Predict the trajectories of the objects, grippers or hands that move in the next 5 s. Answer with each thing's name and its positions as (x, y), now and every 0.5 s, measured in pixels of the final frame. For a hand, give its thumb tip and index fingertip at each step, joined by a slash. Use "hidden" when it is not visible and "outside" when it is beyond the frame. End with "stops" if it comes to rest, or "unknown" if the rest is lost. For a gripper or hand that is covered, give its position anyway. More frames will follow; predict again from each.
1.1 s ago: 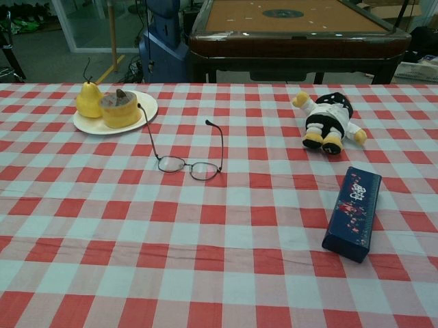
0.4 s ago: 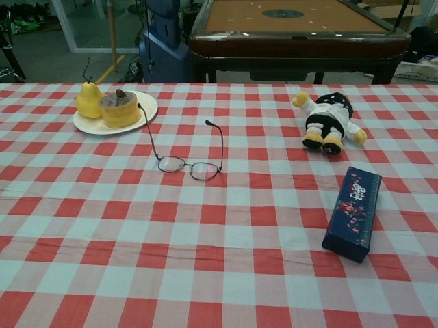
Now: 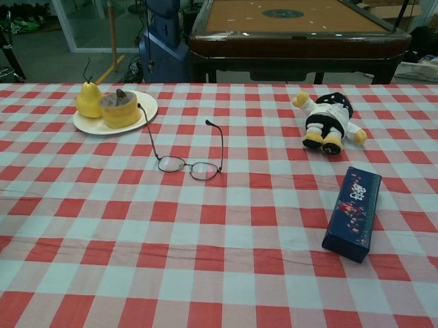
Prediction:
black wire-frame eyeglasses: (186, 157) (186, 157) (186, 157) (186, 157) (186, 157) (183, 158) (179, 162) (166, 163) stops
five-fingered robot hand: outside (102, 137)/(146, 66) (190, 166)/(238, 100) (209, 175)/(249, 119) (208, 179)/(239, 129) (182, 187)/(213, 139) (164, 197)/(195, 152) (141, 198)/(172, 157) (94, 191)/(126, 150) (100, 160)/(121, 119) (132, 155)/(152, 123)

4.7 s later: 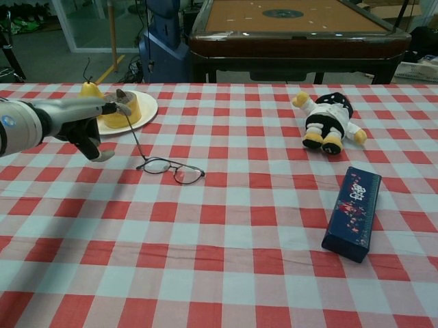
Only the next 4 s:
five-fingered robot hand: (114, 152)/(130, 113) (143, 157)/(167, 129) (162, 172)/(189, 149) (169, 186)/(196, 164) (160, 177)/(184, 155) (149, 177)/(171, 155) (134, 152)/(158, 128) outside outside

